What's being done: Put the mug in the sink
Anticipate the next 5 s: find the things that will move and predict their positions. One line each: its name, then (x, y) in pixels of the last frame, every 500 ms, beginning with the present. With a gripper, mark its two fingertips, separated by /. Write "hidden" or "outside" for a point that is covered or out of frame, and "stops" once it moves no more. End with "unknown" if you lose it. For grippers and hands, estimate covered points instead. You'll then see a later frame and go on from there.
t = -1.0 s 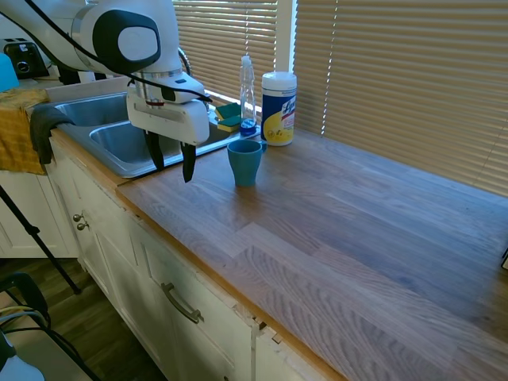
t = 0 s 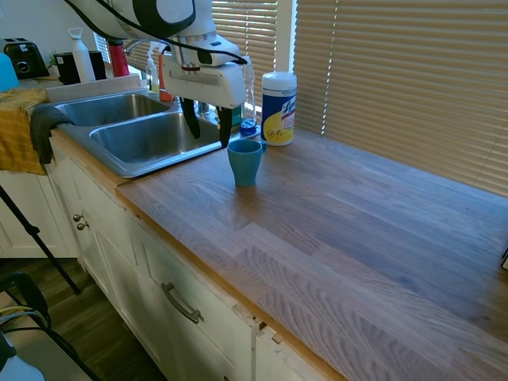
teal mug: (245, 162) (245, 162) (245, 161) (244, 161) (243, 159) (234, 145) (193, 111) (176, 117) (166, 125) hidden hidden
gripper: (228, 143)/(202, 135) (242, 143)/(219, 134) (246, 163)/(225, 154) (241, 163)/(226, 156) (238, 164)/(232, 162) (229, 152)/(229, 152) (184, 113)/(184, 113) (167, 108)/(166, 108) (165, 140)/(165, 140) (173, 170)/(173, 170) (176, 172)/(176, 172)

